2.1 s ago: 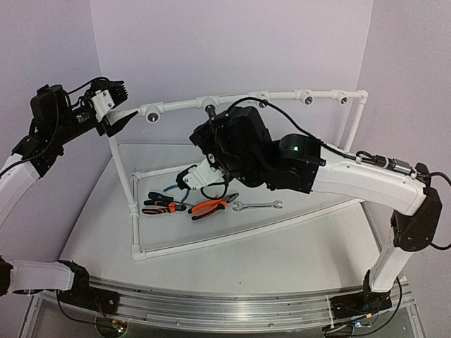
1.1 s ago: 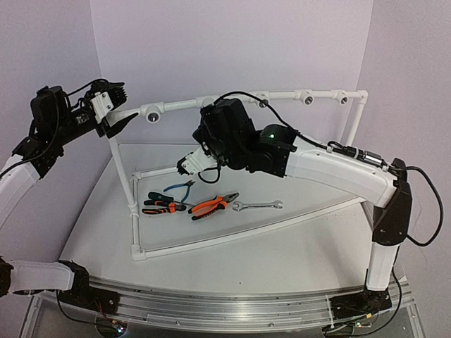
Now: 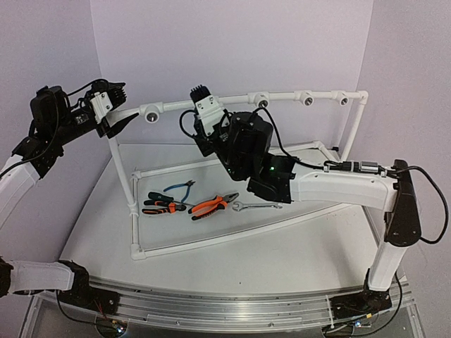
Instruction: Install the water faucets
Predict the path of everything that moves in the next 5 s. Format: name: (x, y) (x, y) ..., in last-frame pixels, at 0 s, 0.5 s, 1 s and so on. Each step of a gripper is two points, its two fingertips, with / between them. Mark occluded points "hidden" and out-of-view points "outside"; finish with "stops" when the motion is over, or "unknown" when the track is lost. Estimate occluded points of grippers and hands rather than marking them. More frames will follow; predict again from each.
dark metal faucet: hidden (221, 115) (223, 117) (223, 118) (223, 118) (223, 118) (223, 118) hidden hidden (223, 122) (218, 129)
robot's left gripper: (122, 85)/(136, 113) (123, 87)/(137, 115) (123, 87)/(137, 115) (125, 88)/(138, 117) (125, 89)/(138, 117) (100, 92)/(117, 114) (98, 127)/(110, 140) (111, 132)/(117, 140) (119, 137)/(120, 140) (119, 138)/(120, 141) (119, 141)/(121, 144)
robot's right gripper: (198, 117)/(208, 111) (218, 110)/(225, 117) (216, 115)/(228, 135) (212, 122)/(233, 141) (251, 130)/(287, 122) (228, 145)/(225, 104) (229, 124)/(214, 90) (224, 133)/(207, 111) (222, 126)/(214, 114) (220, 124)/(218, 115) (211, 131)/(220, 126)

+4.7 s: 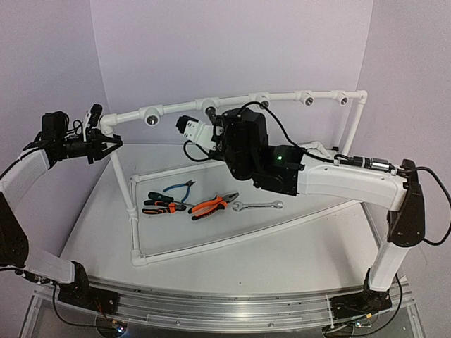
dark metal faucet: (223, 127) (213, 130) (210, 129) (211, 127) (211, 127) (211, 127) (211, 127) (210, 127) (215, 120) (222, 124) (227, 128)
robot's right gripper: (217, 127)/(221, 118) (207, 127)/(216, 128) (208, 121)/(210, 129) (201, 113)/(202, 137) (263, 114)/(269, 139) (230, 156)/(248, 116) (221, 146)/(219, 114) (215, 133)/(214, 123) (214, 127)/(219, 121) (220, 126)/(225, 130) (222, 125)/(220, 132)

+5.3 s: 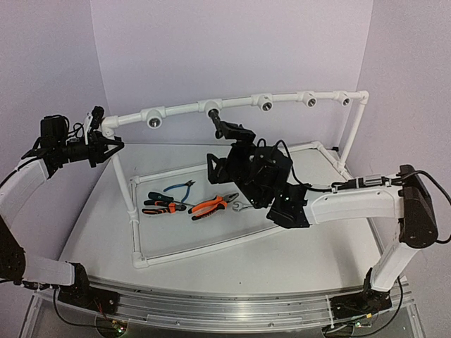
dark metal faucet: (228, 128) (228, 128) (228, 128) (228, 128) (228, 128) (228, 128) (223, 133) (212, 130) (210, 125) stops
robot's right gripper: (221, 124)/(209, 155) (234, 154)/(221, 184) (257, 149)/(286, 165) (223, 192)/(236, 157) (222, 141)/(232, 111) (222, 128)/(224, 123) (218, 130)/(225, 127) (212, 124)/(213, 130) (210, 121)/(202, 139) (227, 133)/(222, 155) (264, 94)/(288, 97)

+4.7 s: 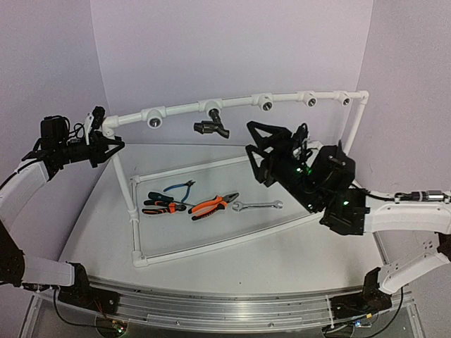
dark metal faucet: (211, 126) (211, 126) (211, 126) (212, 125) (220, 119) (226, 123) (229, 125) (230, 125) (230, 125) (230, 126) (227, 132)
robot's right gripper: (249, 125)/(248, 147) (233, 131)/(261, 103) (211, 151)/(215, 119) (215, 129)/(217, 122) (219, 128)/(225, 126) (225, 130)/(227, 134) (230, 131)/(233, 150) (265, 145)/(280, 158) (218, 161)/(230, 126) (229, 138)/(230, 111) (225, 129)/(225, 122)

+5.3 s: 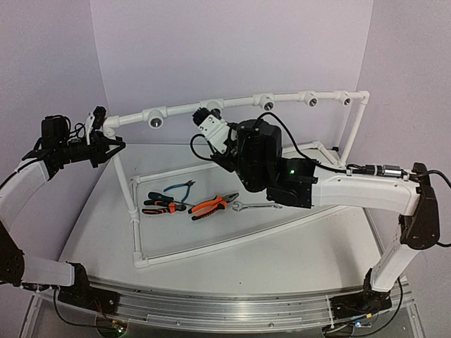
dark metal faucet: (225, 135) (217, 130) (213, 127) (213, 127) (213, 127) (213, 131) (213, 134) (214, 132) (220, 128) (231, 130) (235, 133)
white PVC pipe frame: (229, 167) (229, 167) (229, 167) (229, 167) (229, 167) (227, 171) (226, 173) stops
robot's left gripper: (122, 141)/(125, 145) (123, 141)/(125, 145) (122, 141)/(125, 145) (123, 142)/(125, 145) (123, 142)/(125, 145) (120, 148)/(122, 152) (118, 153)/(120, 156) stops
robot's right gripper: (221, 132)/(227, 126) (216, 129)/(220, 133) (217, 125)/(216, 135) (240, 118)/(243, 138) (226, 139)/(255, 114) (217, 159)/(223, 123) (219, 158)/(219, 129) (220, 134)/(221, 127) (223, 139)/(230, 134) (225, 137)/(230, 141) (233, 134)/(238, 153)

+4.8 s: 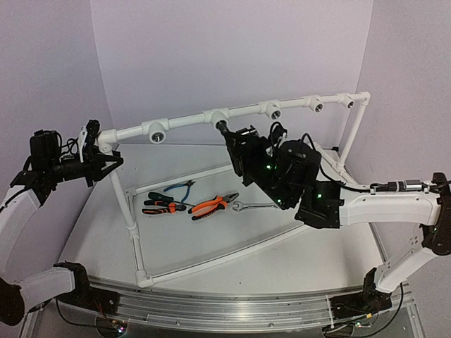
dark metal faucet: (236, 134) (233, 132) (233, 131) (232, 131) (232, 133) (228, 138) (220, 137) (216, 136) stops
robot's right gripper: (229, 137)/(230, 143) (247, 141)/(256, 162) (261, 154)/(287, 147) (234, 162)/(239, 127) (233, 134)/(234, 124) (223, 143)/(231, 136) (210, 136)/(215, 142) (212, 127)/(215, 150) (249, 114)/(261, 136) (224, 167)/(241, 126) (223, 153)/(219, 127)

